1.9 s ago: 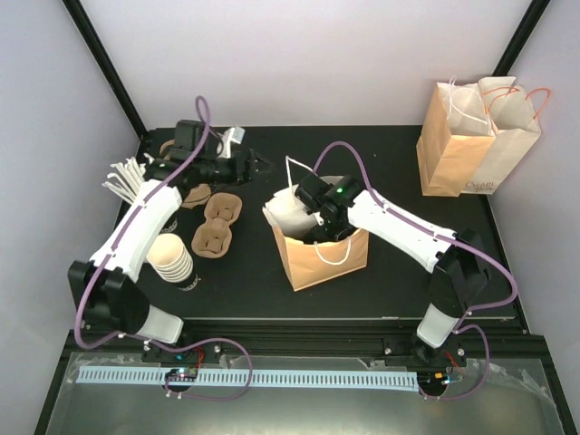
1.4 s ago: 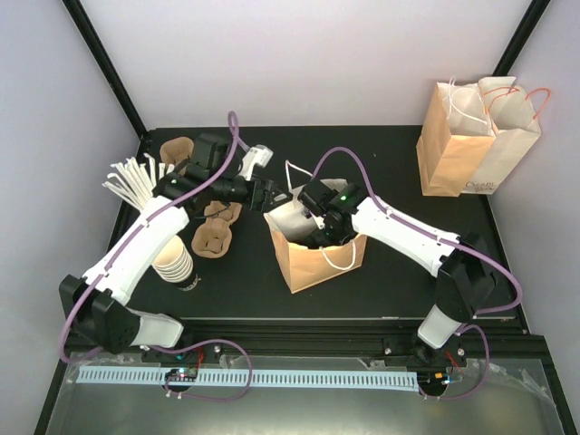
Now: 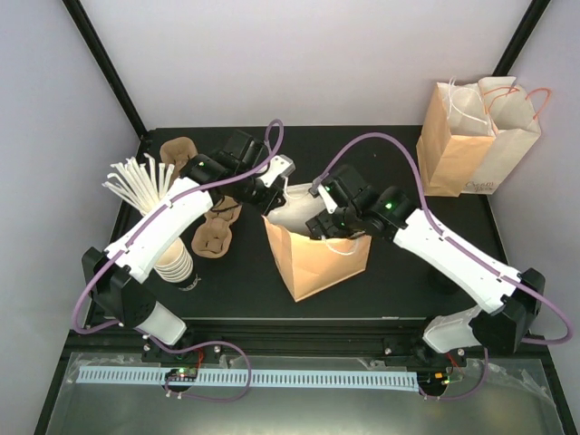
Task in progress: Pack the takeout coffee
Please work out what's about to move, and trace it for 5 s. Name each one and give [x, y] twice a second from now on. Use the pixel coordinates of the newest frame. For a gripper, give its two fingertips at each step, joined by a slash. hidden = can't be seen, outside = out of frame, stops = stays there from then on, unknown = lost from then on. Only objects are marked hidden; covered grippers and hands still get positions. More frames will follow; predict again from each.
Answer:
brown paper bag with white handles: [316, 241] [310, 235] [308, 229] [304, 218] [304, 212] [309, 219] [313, 198] [313, 184] [308, 186] stops
coffee cup with black lid: hidden hidden hidden [316, 224] [313, 217] [318, 221] [321, 201] [319, 188] stops
coffee cup with black lid: hidden hidden hidden [285, 232] [284, 233] [285, 235] [294, 217] hidden hidden [295, 209] [295, 209]
left gripper: [285, 198]/[280, 204] [283, 196]/[278, 202] [281, 194]/[277, 199] [280, 190]/[275, 196] [286, 201]/[282, 206] [290, 211]/[285, 216] [289, 185]/[285, 191] [293, 167]/[290, 172] [291, 171]/[289, 177] [250, 166]/[249, 172] [195, 159]/[193, 165]
right gripper: [307, 226]/[314, 238] [319, 217]/[326, 234] [330, 203]/[337, 224] [343, 180]/[348, 204] [357, 180]/[358, 205] [358, 200]/[359, 219] [365, 185]/[366, 203] [372, 169]/[373, 189] [373, 166]/[373, 187] [369, 164]/[370, 185] [363, 151]/[362, 172]

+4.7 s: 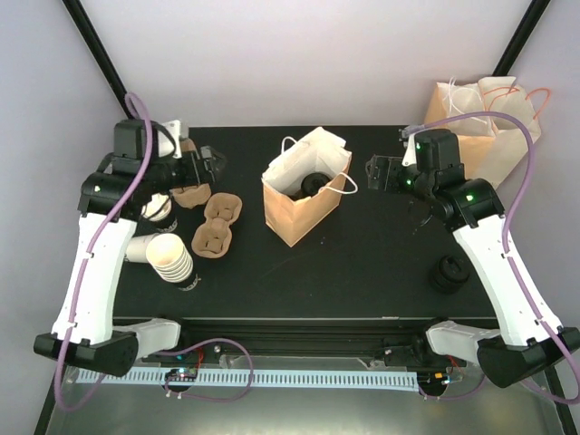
white wrapped straw: [161, 191] [161, 191] [161, 191] [161, 192] [162, 193] [162, 193] [160, 188] [157, 174] [153, 159] [190, 134] [248, 136]
left gripper: [227, 158]/[226, 164] [173, 160]/[171, 166] [167, 157]/[160, 165] [164, 157]/[155, 165] [166, 162]/[159, 167] [164, 164]/[159, 167] [161, 157]/[157, 160] [154, 138]/[151, 142] [144, 115]/[143, 120] [172, 83]/[173, 89] [234, 85]/[234, 91]
right gripper: [367, 163]/[368, 184] [361, 142]/[358, 164] [355, 139]/[352, 160] [351, 137]/[349, 157] stops

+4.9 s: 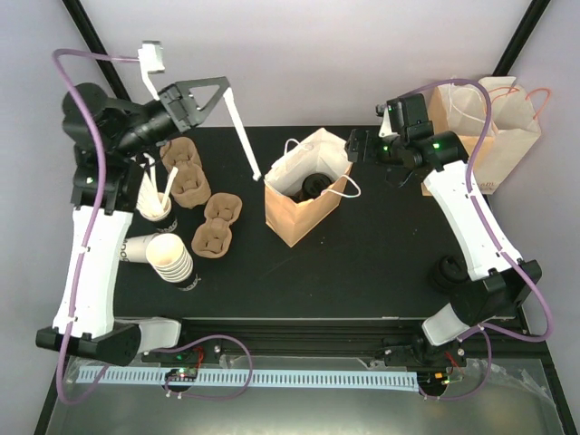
white wrapped straw: [242, 134] [271, 142] [286, 136] [293, 132] [294, 140] [293, 151] [291, 162] [315, 180] hidden hidden hidden
left gripper: [227, 82]/[227, 88] [264, 97]/[263, 102] [284, 91]/[283, 97] [293, 87]/[292, 92] [298, 97]/[297, 103] [299, 110]/[298, 116] [298, 123]/[297, 128] [297, 135]/[296, 140] [294, 133]/[293, 139] [264, 141]/[261, 146] [222, 157]/[215, 161]

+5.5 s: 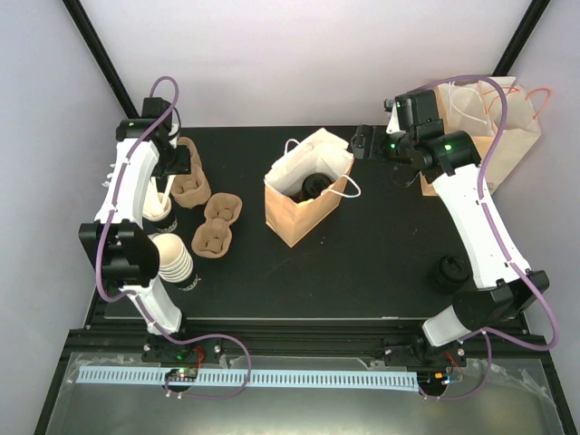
white wrapped straw: [166, 193] [167, 194] [168, 192] [168, 183] [173, 166] [198, 143] [208, 144] [220, 141] [248, 140] [275, 159] [290, 179]
left gripper: [182, 172]/[172, 175] [179, 176]/[170, 177] [175, 176]/[169, 176] [169, 169]/[164, 169] [165, 153]/[161, 155] [172, 134]/[170, 140] [179, 137]/[176, 144] [185, 133]/[182, 140] [208, 129]/[205, 136] [242, 144]/[239, 150] [273, 165]/[269, 172]
right gripper: [355, 131]/[352, 152] [355, 132]/[352, 153] [355, 131]/[352, 152] [355, 132]/[351, 152] [353, 129]/[351, 150] [364, 104]/[366, 125] [408, 74]/[405, 108] [409, 95]/[392, 128] [388, 108]/[381, 140] [374, 127]/[381, 155] [373, 128]/[384, 155]

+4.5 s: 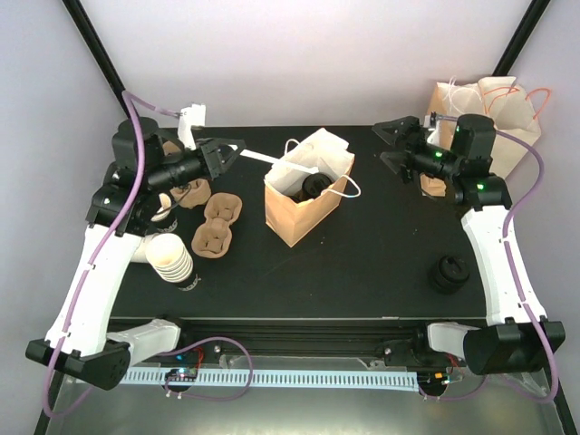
white wrapped straw: [276, 160] [291, 181] [305, 201] hidden hidden hidden hidden hidden hidden hidden hidden
left gripper: [244, 145]/[241, 151] [274, 167]/[271, 173] [305, 188]/[300, 195] [272, 192]/[268, 203] [239, 196]/[235, 210] [238, 211]/[235, 224] [237, 204]/[234, 218] [227, 189]/[226, 203] [211, 187]/[211, 200] [200, 209]/[200, 220] [194, 228]/[193, 238]
right gripper: [373, 128]/[381, 156] [373, 128]/[384, 155] [372, 129]/[387, 155] [387, 145]/[394, 172] [403, 162]/[401, 188] [398, 178]/[396, 204] [393, 187]/[391, 212] [390, 193]/[387, 217] [391, 195]/[387, 220] [394, 199]/[391, 223] [396, 197]/[391, 222]

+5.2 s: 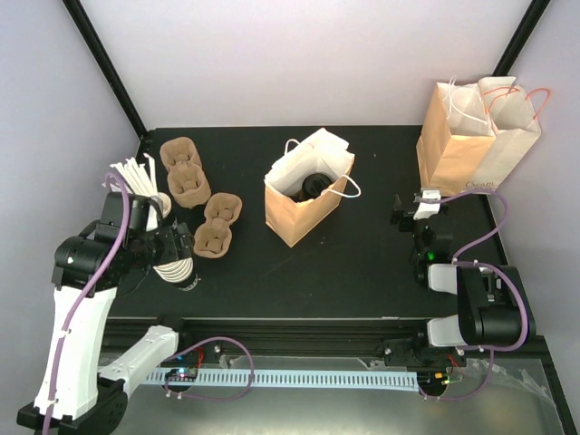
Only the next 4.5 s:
stack of black paper cups with white rims: [174, 262] [174, 262] [175, 262] [176, 262] [192, 261] [222, 255] [244, 246] [251, 243] stops
left gripper: [192, 236]/[191, 247] [204, 226]/[202, 240] [203, 234]/[197, 245] [202, 243]/[192, 251] [211, 247]/[199, 253] [237, 242]/[225, 248] [260, 234]/[248, 241] [269, 224]/[259, 233] [277, 209]/[270, 221] [255, 176]/[252, 188]

